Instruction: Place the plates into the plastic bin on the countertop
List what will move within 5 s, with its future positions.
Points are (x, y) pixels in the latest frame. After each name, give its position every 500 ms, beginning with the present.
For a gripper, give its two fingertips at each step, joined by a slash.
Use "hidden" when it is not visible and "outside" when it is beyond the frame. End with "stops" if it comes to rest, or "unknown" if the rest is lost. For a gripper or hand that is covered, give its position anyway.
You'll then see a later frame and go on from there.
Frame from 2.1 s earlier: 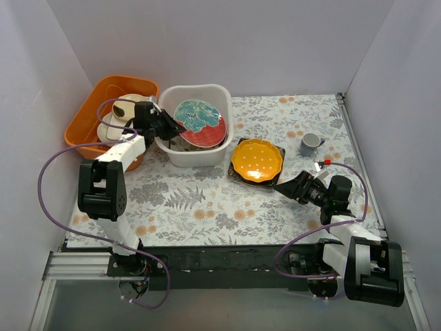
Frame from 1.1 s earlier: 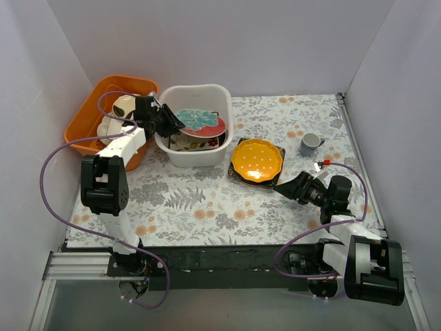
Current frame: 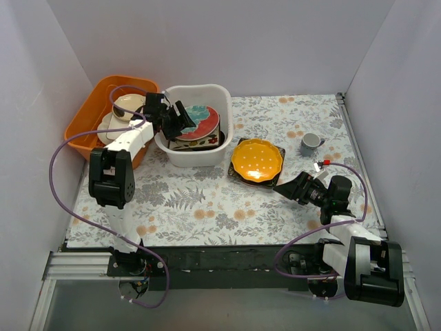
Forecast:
robot's left gripper: (181, 134)/(194, 125) (180, 127)/(195, 118) (182, 133)/(196, 125) (186, 138)/(201, 131) (189, 146)/(203, 140) (192, 148)/(205, 141) (193, 148)/(205, 141) (193, 148)/(205, 142) (194, 148)/(206, 142) (195, 150)/(208, 144) (199, 151)/(211, 145)
robot's right gripper: (275, 187)/(283, 191) (275, 186)/(283, 190) (279, 171)/(285, 174) (280, 164)/(286, 167) (281, 151)/(287, 153) (275, 152)/(281, 154) (274, 153)/(275, 154) (274, 154)/(274, 154) (277, 157)/(277, 157) (280, 158)/(280, 158) (281, 153)/(281, 153)

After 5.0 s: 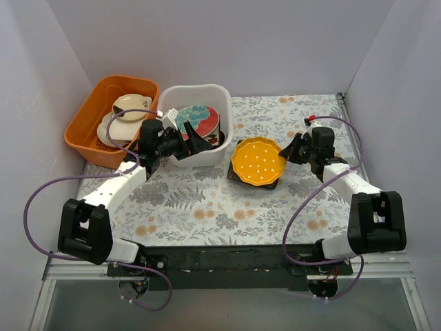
yellow dotted scalloped plate: (259, 161) (261, 166) (261, 166) (260, 169) (260, 169) (259, 170) (259, 171) (259, 172) (256, 175) (257, 173) (255, 163)
robot's left gripper: (199, 151)/(212, 145) (204, 153)/(218, 149) (209, 158)/(223, 153) (214, 161)/(227, 157) (223, 166)/(235, 162) (229, 171)/(241, 167) (240, 173)/(243, 172) (241, 172)/(244, 172) (238, 176)/(241, 175) (239, 173)/(242, 172) (237, 164)/(241, 163)
robot's right gripper: (281, 153)/(281, 153) (283, 157)/(283, 157) (284, 155)/(284, 155) (283, 156)/(283, 156) (282, 157)/(282, 157) (282, 158)/(282, 158) (280, 161)/(280, 161) (279, 160)/(281, 161) (272, 156)/(286, 158) (271, 156)/(286, 157) (274, 157)/(289, 159)

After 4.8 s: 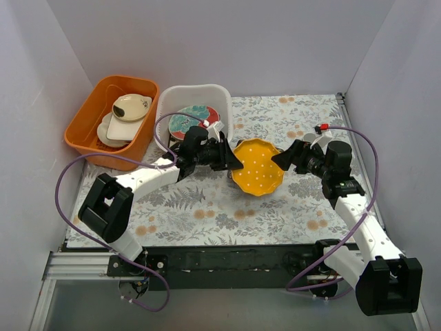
yellow dotted scalloped plate: (258, 168) (248, 154) (236, 141) (223, 129) (212, 118) (200, 110) (199, 118) (201, 126) (202, 126) (200, 125) (195, 120)
robot's left gripper: (240, 166)/(243, 166) (229, 153)/(233, 152) (217, 143)/(221, 141) (208, 133)/(211, 132) (195, 122)/(198, 120) (185, 117)/(188, 115) (183, 121)/(186, 119) (187, 131)/(190, 129) (186, 131)/(193, 126) (179, 131)/(195, 123) (178, 132)/(201, 128)
robot's right gripper: (273, 157)/(288, 158) (274, 158)/(290, 159) (273, 163)/(289, 165) (273, 167)/(288, 168) (272, 169)/(287, 171) (272, 171)/(287, 172) (272, 171)/(287, 173) stops

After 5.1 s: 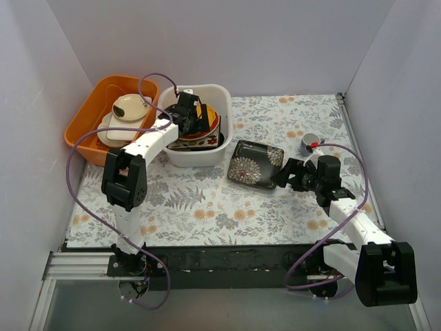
robot's left gripper: (180, 132)/(203, 128) (177, 118)/(202, 114) (186, 123)/(209, 121) (192, 127)/(214, 126) (194, 133)/(216, 132) (194, 134)/(216, 134) (195, 135)/(216, 134) (195, 139)/(217, 138) (197, 143)/(218, 141) (204, 149)/(222, 148) (214, 158)/(230, 158)
robot's right gripper: (272, 177)/(287, 180) (272, 178)/(283, 181) (272, 172)/(281, 175) (273, 172)/(280, 174) (270, 168)/(276, 170) (273, 168)/(273, 168) (272, 168)/(272, 168) (276, 169)/(276, 169) (281, 169)/(281, 169) (284, 170)/(284, 170) (285, 169)/(285, 169)

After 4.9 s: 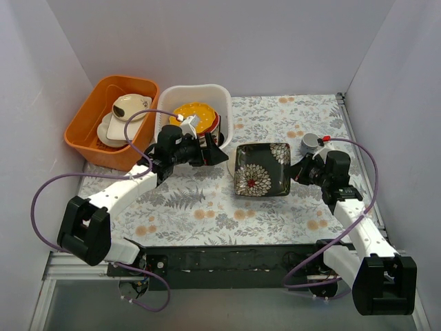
black square floral plate: (263, 170) (262, 170) (261, 170) (262, 169) (262, 169) (255, 171) (246, 168) (240, 153) (229, 136) (216, 125) (202, 115)
robot's left gripper: (211, 158)/(228, 157) (220, 168)/(236, 167) (233, 177)/(246, 177) (243, 175)/(244, 175) (242, 175)/(243, 175) (239, 176)/(240, 176) (228, 175)/(230, 175) (222, 155)/(224, 155) (212, 144)/(213, 143) (199, 128)/(200, 127) (188, 125)/(189, 124)
robot's right gripper: (285, 169)/(285, 169) (285, 168)/(285, 168) (285, 169)/(285, 169) (285, 169)/(285, 169) (285, 169)/(285, 169) (277, 168)/(287, 170) (276, 167)/(291, 167) (277, 170)/(292, 170) (276, 171)/(291, 171) (276, 174)/(290, 175) (275, 178)/(289, 179)

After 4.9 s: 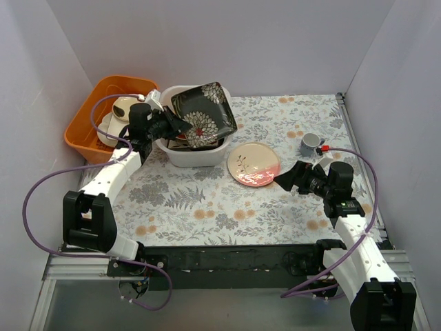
black square floral plate: (204, 115) (192, 113) (194, 116) (196, 120) stops
robot's left gripper: (189, 125)/(190, 124) (180, 123)/(181, 122) (180, 126)/(182, 125) (184, 130)/(186, 129) (183, 129)/(187, 125) (178, 132)/(194, 121) (174, 133)/(191, 122) (175, 133)/(194, 124) (170, 136)/(190, 127) (168, 140)/(189, 131) (175, 152)/(195, 146)
robot's right gripper: (275, 177)/(289, 179) (274, 179)/(288, 180) (274, 179)/(288, 181) (273, 181)/(287, 183) (273, 181)/(287, 183) (272, 183)/(286, 186) (271, 185)/(284, 189) (272, 181)/(281, 185) (268, 172)/(276, 175) stops

